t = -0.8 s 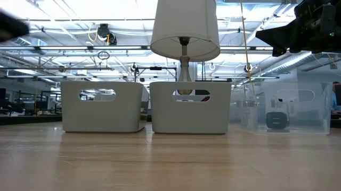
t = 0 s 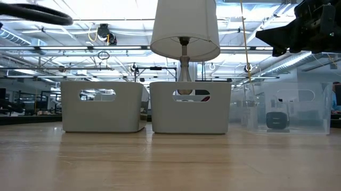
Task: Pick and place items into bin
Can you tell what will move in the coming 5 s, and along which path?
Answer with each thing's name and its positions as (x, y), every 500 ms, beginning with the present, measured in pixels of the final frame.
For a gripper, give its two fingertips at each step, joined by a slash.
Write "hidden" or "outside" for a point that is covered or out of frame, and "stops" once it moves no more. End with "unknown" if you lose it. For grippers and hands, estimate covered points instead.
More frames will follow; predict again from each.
white and green packet: hidden hidden (64, 51) (97, 74) (111, 87) hidden hidden hidden hidden hidden hidden
robot's left gripper: outside outside (75, 40)/(75, 40) (122, 57)/(122, 57) (128, 79)/(128, 79) (123, 84)/(122, 85) (137, 84)/(126, 87) (128, 25)/(127, 25) (116, 15)/(116, 15) (93, 9)/(93, 9) (87, 17)/(87, 17)

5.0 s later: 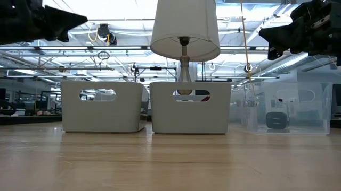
robot's left gripper: (87, 17)/(87, 17) (92, 37)/(92, 37) (89, 40)/(89, 40) (88, 52)/(88, 52) (88, 58)/(87, 58) stops
robot's right gripper: (264, 32)/(264, 32) (262, 42)/(262, 42) (271, 29)/(271, 29) (270, 36)/(270, 36) stops

